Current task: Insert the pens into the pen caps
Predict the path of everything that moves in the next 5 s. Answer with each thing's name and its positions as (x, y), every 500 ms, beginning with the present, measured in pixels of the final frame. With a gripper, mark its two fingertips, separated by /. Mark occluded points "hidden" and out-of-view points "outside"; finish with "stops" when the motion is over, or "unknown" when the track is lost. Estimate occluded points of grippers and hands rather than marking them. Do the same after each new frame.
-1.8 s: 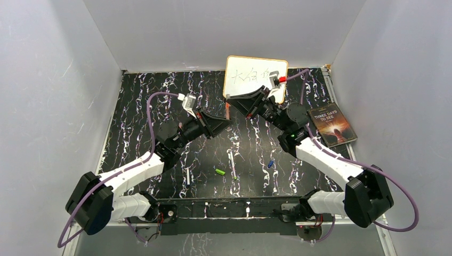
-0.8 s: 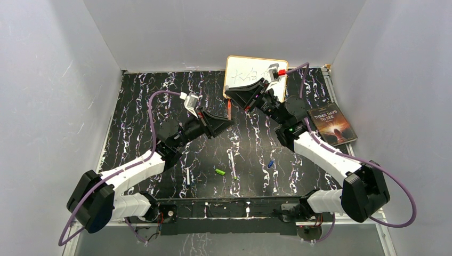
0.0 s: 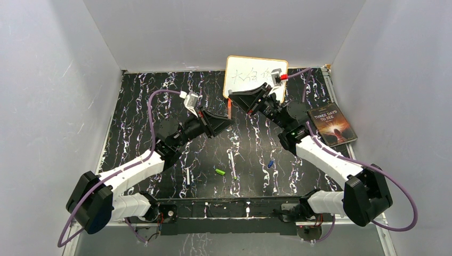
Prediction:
orange pen: (230, 110) (230, 110) (230, 110) (231, 110) (233, 109) (235, 108) (237, 107) (240, 108) (241, 103) (231, 97) (211, 101)
translucent grey pen cap: (230, 94) (230, 93) (230, 90) (229, 91) (232, 91) (235, 92) (239, 93) (243, 94) (244, 91) (234, 87) (213, 92)
robot's left gripper: (234, 120)/(234, 120) (234, 119)/(234, 119) (234, 119)/(234, 119) (234, 119)/(235, 119) (235, 118)/(235, 118) (238, 112)/(238, 113) (240, 112)/(240, 113) (242, 112)/(243, 113) (245, 112)/(245, 113) (240, 105)/(240, 106) (203, 106)/(205, 106)
robot's right gripper: (230, 94)/(231, 93) (230, 93)/(231, 93) (229, 90)/(230, 89) (228, 91)/(229, 90) (230, 95)/(231, 94) (234, 93)/(235, 92) (238, 95)/(238, 94) (241, 97)/(242, 96) (244, 96)/(245, 94) (239, 107)/(243, 101) (256, 112)/(264, 110)

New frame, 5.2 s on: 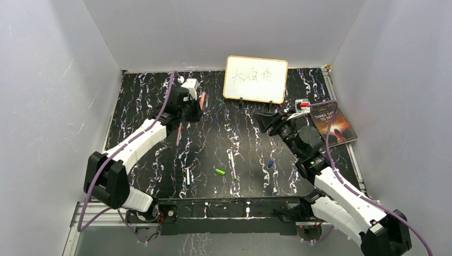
orange pen: (202, 103) (189, 129) (186, 135) stops
translucent grey pen cap: (203, 95) hidden hidden hidden (184, 127) (184, 127) (184, 127) (184, 127) hidden hidden hidden
white pen with green end: (233, 165) (233, 165) (233, 165) (233, 165) (233, 165) (233, 165) (234, 165) (235, 160) (236, 126) (232, 119) (228, 117)
robot's left gripper: (202, 113)/(203, 113) (188, 138)/(189, 138) (185, 139)/(186, 139) (182, 137)/(188, 136) (187, 113)/(193, 113) (182, 113)/(187, 113) (182, 113)/(187, 113) (185, 113)/(190, 113) (206, 119)/(210, 120) (222, 118)/(224, 123) (233, 120)/(234, 125)
robot's right gripper: (255, 113)/(263, 112) (249, 123)/(257, 122) (246, 128)/(254, 126) (247, 144)/(255, 142) (229, 160)/(238, 156) (227, 159)/(235, 156) (229, 161)/(236, 158) (231, 158)/(232, 158) (238, 116)/(240, 116) (230, 111)/(231, 110) (227, 110)/(228, 110)

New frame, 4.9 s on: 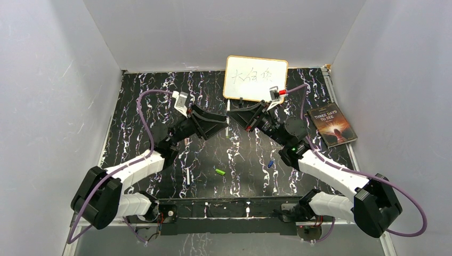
white pen with green end: (228, 117) (227, 116) (231, 109) (227, 122) (224, 123) (196, 114) (196, 118) (194, 119) (187, 116) stops
robot's left gripper: (227, 118)/(228, 123) (235, 124)/(235, 125) (236, 120)/(236, 120) (231, 125)/(232, 128) (232, 121)/(232, 122) (217, 113)/(218, 114) (198, 115)/(199, 115) (197, 116)/(197, 116) (193, 116)/(193, 116) (189, 114)/(189, 114) (188, 114)/(189, 114)
robot's right gripper: (228, 111)/(228, 110) (228, 110)/(228, 109) (227, 106)/(231, 103) (228, 107)/(229, 106) (227, 109)/(228, 108) (230, 118)/(236, 113) (225, 160)/(232, 154) (218, 175)/(224, 166) (220, 171)/(221, 171) (222, 179)/(222, 178) (220, 174)/(221, 173)

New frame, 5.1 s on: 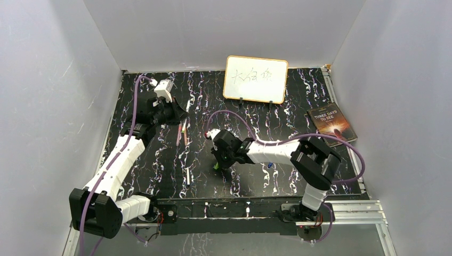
white pen with green end: (186, 116) (186, 116) (185, 115) (184, 115) (184, 115) (184, 115) (193, 117) (207, 121) (217, 125) stops
green pen cap: (217, 165) (214, 163) (215, 164) hidden hidden hidden hidden (228, 108) (227, 98) stops
robot's left gripper: (188, 114)/(188, 114) (188, 114)/(188, 114) (186, 113)/(187, 113) (186, 112)/(186, 112) (186, 113)/(187, 113) (186, 113)/(187, 112) (196, 121)/(197, 121) (215, 122)/(216, 122) (220, 121)/(220, 121) stops
robot's right gripper: (219, 166)/(220, 165) (217, 159)/(218, 158) (209, 157)/(216, 152) (211, 163)/(219, 158) (212, 161)/(218, 158) (214, 160)/(216, 159) (225, 129)/(228, 129) (227, 98)/(228, 98) (228, 93)/(228, 93) stops

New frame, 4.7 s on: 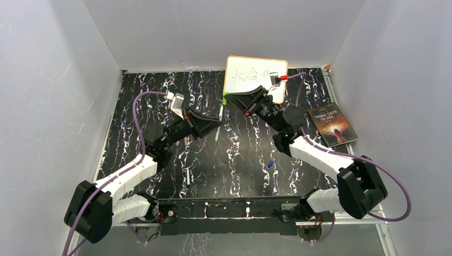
white pen with green end: (220, 123) (220, 123) (220, 123) (222, 122) (223, 121) (226, 117) (226, 117) (226, 120) (226, 120) (229, 117) (231, 116)
green pen cap: (225, 98) (225, 98) (225, 98) (226, 103) (226, 107) (230, 104) (231, 105) (232, 108) (232, 108) (235, 107) (237, 106)
robot's left gripper: (222, 121)/(222, 121) (223, 121)/(223, 122) (223, 121)/(223, 122) (223, 122)/(224, 122) (225, 120)/(226, 120) (227, 118)/(227, 118) (229, 116)/(230, 116) (229, 118)/(229, 119) (229, 120)/(229, 121) (228, 118)/(228, 118) (233, 115)/(234, 115)
robot's right gripper: (225, 94)/(226, 94) (226, 93)/(226, 93) (225, 94)/(225, 93) (226, 98)/(226, 97) (226, 101)/(227, 101) (228, 103)/(228, 102) (227, 109)/(229, 106) (226, 106)/(231, 100) (225, 104)/(227, 101) (225, 103)/(226, 102) (230, 100)/(231, 99)

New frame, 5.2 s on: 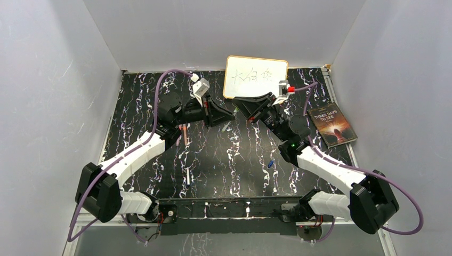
white pen with green end: (232, 116) (232, 115) (232, 115) (214, 116) (190, 127) (188, 136) (189, 137) (192, 137) stops
green pen cap: (238, 105) (239, 104) (238, 103) (218, 104) (191, 114) hidden hidden (192, 127) hidden (194, 127) (194, 127)
robot's left gripper: (235, 114)/(235, 115) (236, 115)/(236, 116) (235, 113)/(235, 114) (208, 102)/(208, 102) (190, 126)/(190, 126) (188, 133)/(189, 133) (188, 135)/(190, 135) (191, 130)/(193, 130) (195, 150)/(203, 148) (184, 172)/(192, 171) (182, 176)/(189, 174)
robot's right gripper: (231, 101)/(233, 100) (232, 102)/(233, 102) (227, 110)/(231, 107) (241, 122)/(251, 120) (242, 130)/(252, 128) (240, 132)/(250, 129) (241, 133)/(250, 131) (241, 134)/(250, 132) (240, 137)/(249, 135) stops

